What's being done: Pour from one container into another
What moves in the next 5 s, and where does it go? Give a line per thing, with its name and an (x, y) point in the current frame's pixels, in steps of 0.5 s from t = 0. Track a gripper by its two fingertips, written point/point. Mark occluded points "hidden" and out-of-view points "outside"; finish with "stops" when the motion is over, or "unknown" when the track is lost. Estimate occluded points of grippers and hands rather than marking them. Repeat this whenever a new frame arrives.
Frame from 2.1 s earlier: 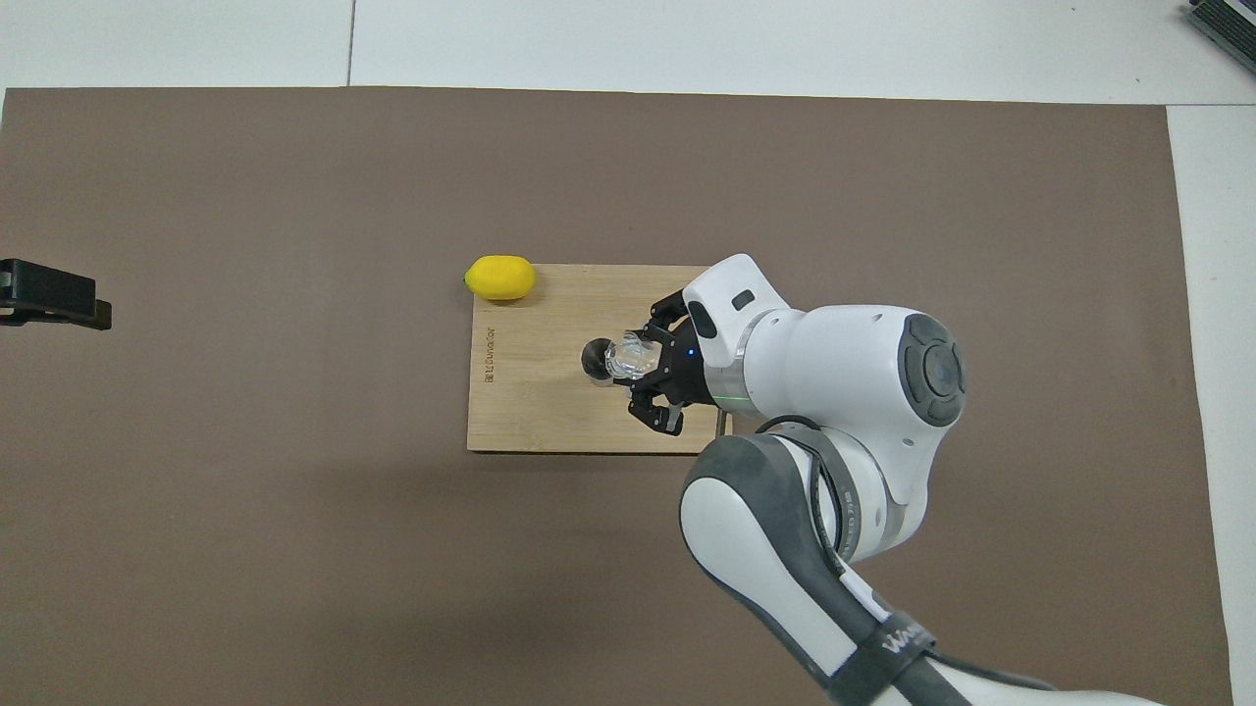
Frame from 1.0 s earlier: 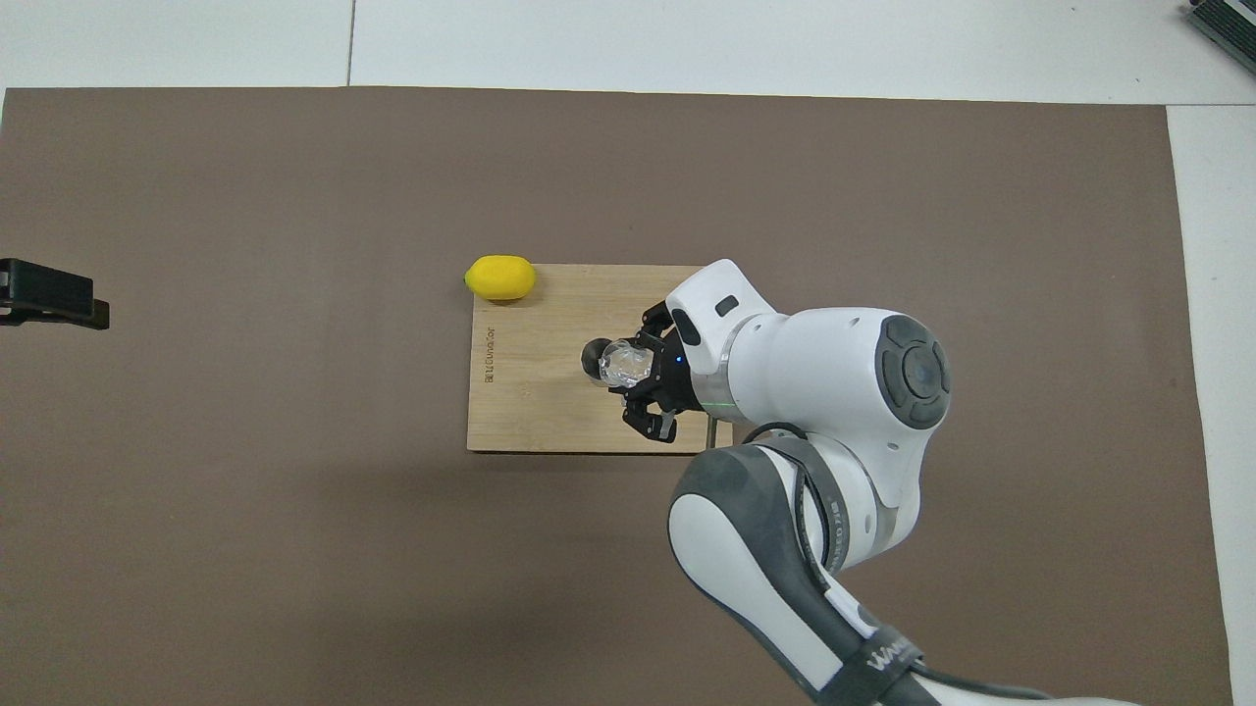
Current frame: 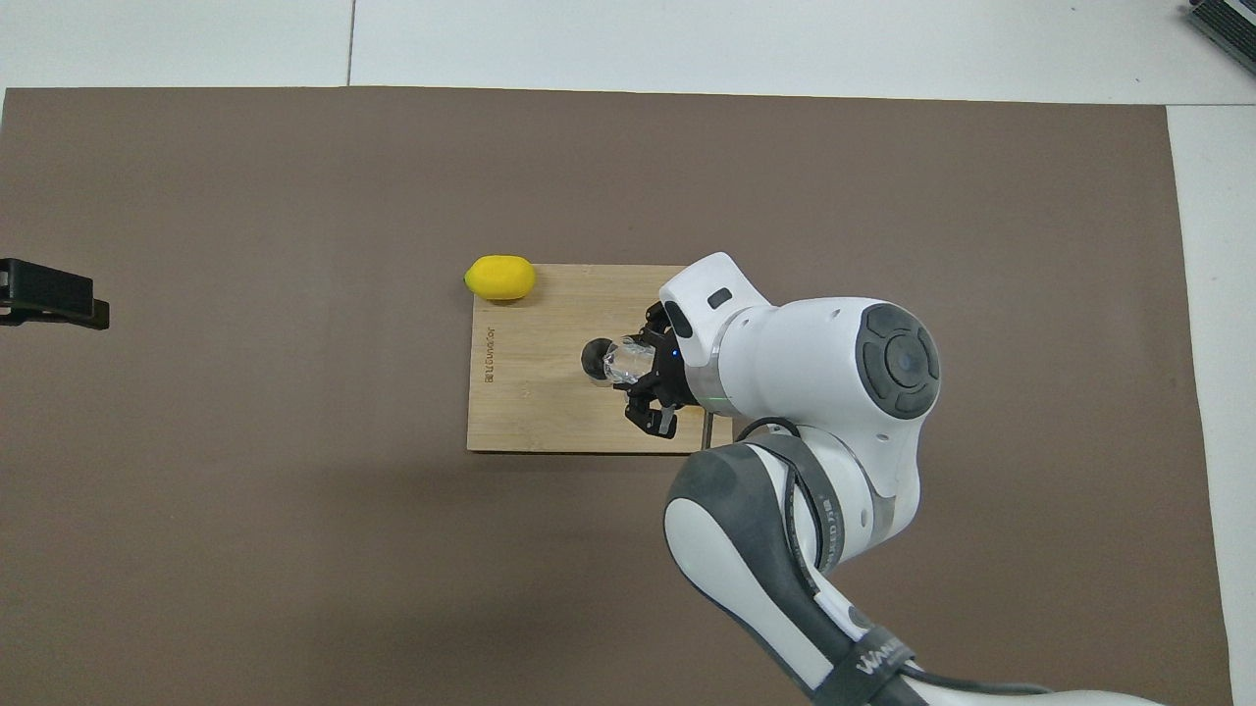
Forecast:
small clear glass: (628, 361) (628, 361) (632, 354) (646, 335) (748, 288) (877, 271) (961, 291) (990, 334) (996, 356) (989, 361) (983, 363)
robot's left gripper: (92, 314)/outside (92, 314)/outside (90, 313)/outside (93, 312)/outside (99, 307)/outside (118, 294)/(10, 312) (103, 293)/outside (89, 286)/outside stops
robot's right gripper: (631, 341)/(623, 382) (632, 342)/(623, 383) (633, 337)/(623, 377) (658, 306)/(645, 347) (742, 270)/(729, 311) (871, 243)/(859, 285) (947, 271)/(939, 311) (969, 315)/(964, 351) (979, 333)/(973, 369) (970, 339)/(965, 374) (965, 341)/(960, 376)

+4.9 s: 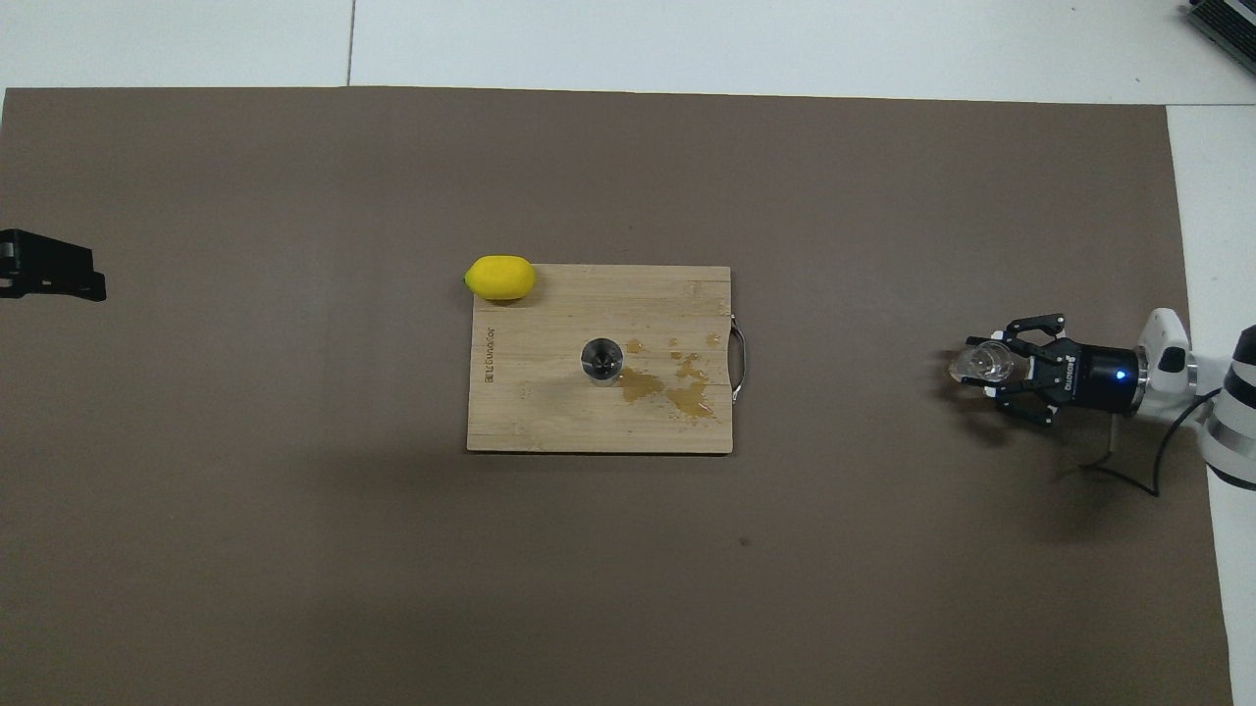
robot's left gripper: (88, 285)/outside (88, 285)/outside (88, 285)/outside (88, 285)/outside (88, 285)/outside (88, 285)/outside (106, 285)/outside stops
robot's right gripper: (965, 341)/(960, 376) (961, 343)/(957, 378) (975, 324)/(967, 393) (1007, 302)/(997, 374) (1068, 273)/(1052, 348) (1109, 262)/(1079, 331) (1116, 264)/(1065, 320) (1054, 278)/(982, 308) (1125, 308)/(1036, 314) (1243, 335)/(1141, 322) outside/(1151, 326)

